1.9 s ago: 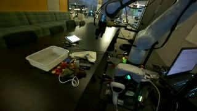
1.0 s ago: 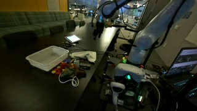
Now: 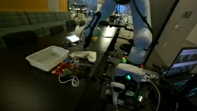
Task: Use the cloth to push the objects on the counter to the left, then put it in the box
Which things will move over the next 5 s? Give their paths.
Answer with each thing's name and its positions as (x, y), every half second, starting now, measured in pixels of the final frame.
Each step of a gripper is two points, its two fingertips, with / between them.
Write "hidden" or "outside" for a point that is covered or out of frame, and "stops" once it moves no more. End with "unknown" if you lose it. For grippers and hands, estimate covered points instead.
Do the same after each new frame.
white cloth: (84, 56) (84, 56) (84, 56) (85, 55) (89, 54) (90, 55) (89, 58) (89, 61) (87, 64) (85, 68) (83, 72)
white cord: (70, 80) (70, 80) (70, 80) (70, 80) (70, 80) (70, 80) (70, 81) (70, 81) (60, 86) (51, 92) (41, 97)
green plush toy: (67, 73) (67, 73) (67, 73) (67, 73) (67, 73) (67, 73) (67, 73) (67, 73) (60, 76) (52, 80) (45, 83)
brown plush toy: (79, 72) (79, 72) (79, 72) (79, 72) (79, 72) (79, 72) (79, 72) (78, 72) (72, 77) (64, 82) (57, 88)
red plush ball: (64, 65) (64, 65) (64, 65) (64, 65) (64, 65) (64, 65) (64, 65) (63, 65) (59, 68) (55, 70) (51, 73)
white cup: (77, 63) (77, 63) (77, 63) (77, 63) (77, 63) (77, 63) (76, 64) (76, 64) (73, 68) (68, 71) (64, 76)
clear plastic case: (85, 65) (85, 65) (85, 65) (85, 65) (85, 65) (85, 65) (85, 66) (84, 66) (80, 71) (76, 76) (72, 83)
green-capped marker: (85, 68) (85, 68) (85, 68) (85, 68) (85, 68) (85, 68) (84, 68) (83, 68) (78, 73) (73, 79) (66, 85)
green and white marker: (72, 61) (72, 61) (72, 61) (72, 61) (72, 61) (72, 61) (72, 61) (71, 61) (69, 64) (67, 66) (66, 68)
yellow and orange toy: (72, 65) (72, 65) (72, 65) (72, 65) (72, 65) (72, 65) (72, 66) (71, 66) (69, 66) (66, 66) (63, 66)
gripper: (88, 47)/(85, 50) (87, 52)/(84, 55) (87, 53)/(84, 56) (88, 54)/(86, 55) (91, 53)/(91, 53) (93, 55)/(92, 55) (94, 58)/(93, 58) (90, 62)/(89, 62) (86, 65)/(86, 65) (82, 68)/(82, 69) (77, 74)/(77, 75)

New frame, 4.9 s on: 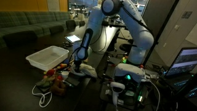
white cloth: (83, 71) (79, 78) (75, 85) (74, 86) (76, 81) (79, 73) (86, 65) (85, 62) (82, 60) (78, 60) (74, 62)
white cord: (42, 97) (31, 97) (22, 97) stops
green plush toy: (46, 83) (42, 83) (40, 83) stops
brown plush toy: (58, 87) (47, 93) (36, 99) (34, 100) stops
white cup: (65, 75) (57, 85) (49, 95) (46, 97) (46, 98) stops
clear plastic case: (73, 81) (66, 93) (61, 104) (60, 105) (60, 104) stops
green-capped marker: (68, 84) (56, 95) (46, 105) (43, 106) stops
green and white marker: (66, 68) hidden hidden hidden hidden (64, 69) (63, 69) (64, 69) (64, 69) (66, 71) (69, 73)
blue soft toy: (66, 62) (66, 62) (66, 62) hidden hidden (66, 62) (66, 62) (66, 62) (66, 62) (64, 63) (58, 67)
yellow and orange toy: (63, 66) (63, 66) (63, 66) (63, 66) (63, 66) (63, 66) (63, 66) (63, 66) (63, 66) (64, 67) (63, 70)
gripper: (78, 73)/(78, 74) (72, 82)/(72, 83) (67, 90)/(67, 91) (66, 90)/(66, 91) (74, 80)/(74, 81) (81, 71)/(81, 71) (86, 63)/(86, 64) (85, 59)/(84, 60) (79, 58)/(79, 59) (72, 58)/(72, 58) (67, 61)/(67, 61)

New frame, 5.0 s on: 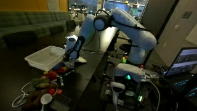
white cloth: (74, 62) (76, 61) (78, 60) (81, 61) (86, 67) (85, 75) (81, 80) (77, 84) (70, 84) (65, 83) (70, 79)
clear plastic case: (60, 103) (60, 103) (60, 103) (60, 103) (60, 103) (60, 103) (58, 104) (56, 104) stops
green and white marker: (69, 73) (72, 76) (75, 79) (77, 81) (79, 83) (79, 86) (74, 92) (68, 98) (63, 100) stops
blue soft toy: (58, 67) (56, 68) (54, 69) (53, 70) stops
gripper: (67, 61)/(67, 61) (63, 65)/(63, 65) (71, 59)/(70, 60) (84, 56)/(83, 57) (90, 64)/(89, 65) (92, 75)/(92, 75) (79, 83)/(79, 84) (70, 85)/(69, 86) (59, 82)/(58, 82) (54, 77)/(53, 77) (65, 71)/(65, 72)

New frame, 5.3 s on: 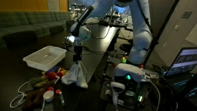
white cloth: (76, 75) (78, 71) (80, 67) (77, 65) (75, 66) (73, 69) (71, 72) (68, 75) (66, 78) (63, 81) (61, 82)
white cord: (19, 97) (19, 97) (19, 97) (19, 97) (19, 97) (18, 97) (17, 97) (15, 97) (12, 98) (9, 99) (7, 100)
green plush toy: (37, 83) (37, 83) (37, 83) (37, 83) (37, 83) (37, 83) (35, 84) (30, 86) (25, 89) (21, 91) (17, 92)
brown plush toy: (34, 99) (34, 99) (34, 99) (34, 99) (34, 99) (34, 99) (34, 100) (33, 101) (31, 102) (30, 103) (28, 105)
red plush ball: (51, 76) (51, 76) (51, 76) (51, 76) (51, 76) (50, 76) (49, 77) (45, 79) (41, 81) (38, 83) (36, 85)
white cup: (49, 96) (49, 96) (49, 96) (49, 96) (49, 96) (49, 96) (49, 97) (48, 99) (48, 100) (47, 102) (46, 105)
green-capped marker: (43, 105) (43, 105) (43, 105) (43, 105) (43, 105) (43, 105) (43, 106) (42, 106) (40, 107) (39, 107) (37, 109)
blue soft toy: (53, 70) (53, 70) (53, 70) (53, 70) (53, 70) (52, 71) (50, 72) (46, 73) (42, 74) (40, 75) (39, 76)
yellow and orange toy: (62, 73) (62, 73) (62, 73) (62, 73) (62, 73) (61, 74) (59, 76) (56, 81) (53, 85) (50, 89) (49, 91)
gripper: (77, 66)/(77, 66) (82, 60)/(82, 61) (77, 60)/(76, 60) (75, 59)/(75, 59) (72, 61)/(71, 61) (67, 66)/(66, 66) (64, 69)/(63, 69) (60, 72)/(59, 73) (56, 76)/(55, 77) (52, 80)/(51, 81) (51, 80)/(50, 81)

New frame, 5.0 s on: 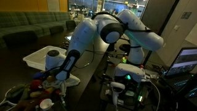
white cloth: (61, 82) (61, 79) (62, 78) (65, 75) (71, 70) (71, 67) (71, 65) (69, 65) (66, 69) (62, 74) (60, 79)
green plush toy: (17, 92) (17, 92) (17, 92) (17, 92) (17, 92) (17, 92) (17, 92) (17, 92) (17, 92) (17, 93) (13, 94)
red plush ball: (36, 85) (36, 85) (36, 85) (36, 85) (36, 85) (36, 85) (36, 85) (36, 85) (36, 85) (34, 88) (29, 92)
blue soft toy: (39, 76) (39, 76) (40, 76) (42, 75) (45, 75) (45, 75) (45, 75) (45, 75) (45, 76) (41, 79) (37, 84)
gripper: (51, 80)/(50, 81) (56, 72)/(56, 72) (61, 68)/(60, 69) (66, 66)/(65, 67) (72, 62)/(72, 62) (74, 59)/(73, 59) (69, 58)/(69, 58) (65, 59)/(65, 60) (60, 63)/(60, 63) (53, 70)/(53, 70) (48, 77)/(47, 77)

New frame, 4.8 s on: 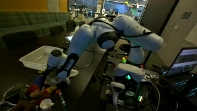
white cloth: (61, 77) (60, 80) (58, 80) (57, 78) (58, 73) (66, 62) (66, 54) (63, 54) (63, 57) (67, 62) (68, 64)
green plush toy: (16, 93) (9, 96) (7, 97) stops
red plush ball: (33, 90) (24, 95) (21, 97) stops
blue soft toy: (39, 81) (33, 87) (31, 89) stops
gripper: (50, 74)/(49, 74) (45, 80)/(44, 80) (43, 78)/(42, 78) (45, 70)/(44, 71) (55, 62)/(55, 62) (65, 52)/(65, 52) (64, 43)/(63, 43) (60, 40)/(59, 40) (62, 47)/(62, 48) (69, 60)/(69, 60) (69, 63)/(69, 64)

